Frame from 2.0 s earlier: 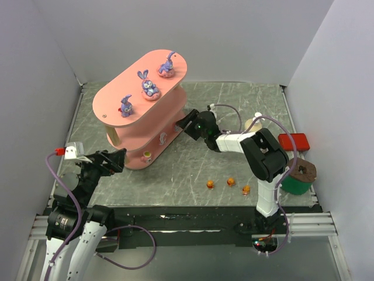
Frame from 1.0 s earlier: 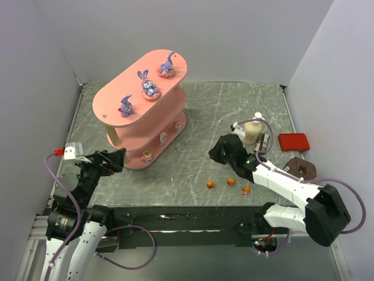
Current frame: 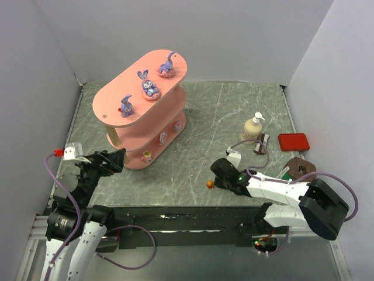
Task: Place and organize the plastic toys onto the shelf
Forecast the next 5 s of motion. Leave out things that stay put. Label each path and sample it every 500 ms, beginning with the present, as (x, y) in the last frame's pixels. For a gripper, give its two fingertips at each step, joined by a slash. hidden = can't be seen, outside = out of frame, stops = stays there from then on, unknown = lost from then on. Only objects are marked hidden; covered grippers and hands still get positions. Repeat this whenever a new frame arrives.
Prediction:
robot's left gripper: (106, 151)/(123, 148) (106, 151)/(123, 148) (106, 151)/(123, 148) (106, 151)/(123, 148) (106, 151)/(123, 148) (106, 151)/(123, 148) (106, 151)/(123, 148) (106, 151)/(123, 148) (102, 152)/(120, 148) (96, 154)/(113, 148) (96, 154)/(113, 148)
robot's right gripper: (217, 181)/(217, 181) (211, 184)/(211, 184) (206, 192)/(206, 192) (202, 195)/(210, 196) (197, 187)/(209, 187) (201, 185)/(212, 184) (203, 185)/(210, 185) (202, 186)/(208, 185) (172, 155)/(178, 153) (147, 141)/(154, 138) (141, 138)/(148, 135)

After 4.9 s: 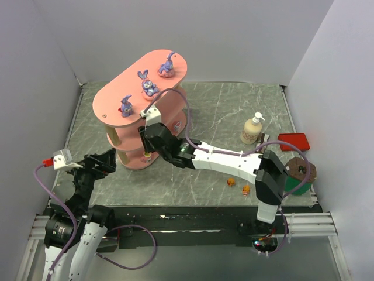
robot's right gripper: (143, 139)/(149, 136) (139, 135)/(145, 132) (137, 133)/(143, 130) (137, 134)/(143, 132) (137, 136)/(144, 134) (136, 137)/(146, 134) (134, 138)/(149, 133) (136, 144)/(155, 136) (152, 151)/(171, 142) (211, 175)/(230, 179) (224, 183)/(241, 189)

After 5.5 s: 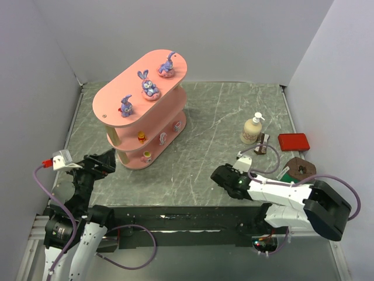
robot's right gripper: (224, 180)/(236, 184) (223, 176)/(231, 179) (191, 165)/(198, 167) (182, 164)/(192, 165) (178, 169)/(195, 164) (181, 172)/(193, 163) (181, 170)/(189, 162) (184, 171)/(190, 164) (186, 170)/(190, 166) (184, 171)/(191, 163) (185, 167)/(189, 163)

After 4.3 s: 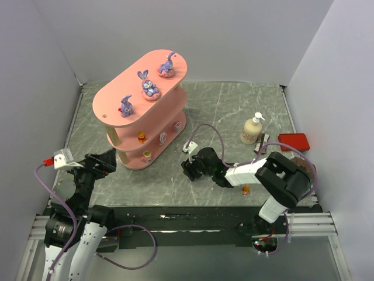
robot's right gripper: (184, 172)/(191, 164) (186, 167)/(188, 164) (179, 156)/(183, 152) (169, 133)/(174, 129) (163, 126)/(168, 123) (159, 126)/(164, 123) (154, 126)/(159, 122) stops

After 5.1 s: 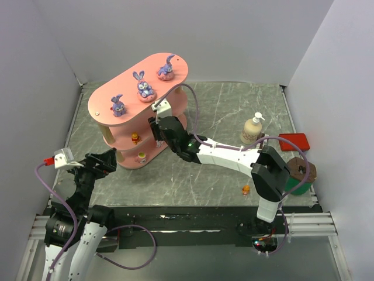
robot's right gripper: (153, 126)/(161, 122) (151, 126)/(162, 121) (151, 131)/(167, 123) (163, 138)/(179, 130) (215, 161)/(233, 168) (243, 175)/(258, 189) (239, 179)/(252, 191) (242, 185)/(247, 189) (217, 173)/(222, 175) (182, 170)/(188, 169) (175, 173)/(190, 169)

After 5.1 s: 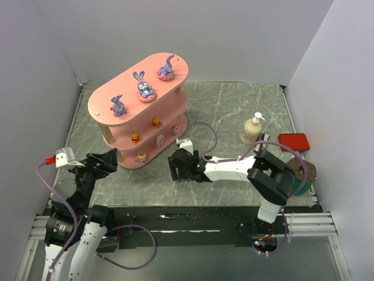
robot's right gripper: (175, 174)/(191, 169) (181, 178)/(192, 169) (180, 174)/(186, 168) (183, 171)/(186, 167) (179, 121)/(183, 117) (176, 120)/(180, 117) (175, 117)/(179, 114) (173, 114)/(178, 111) (172, 111)/(176, 108) (171, 109)/(176, 107) (167, 110)/(172, 107)

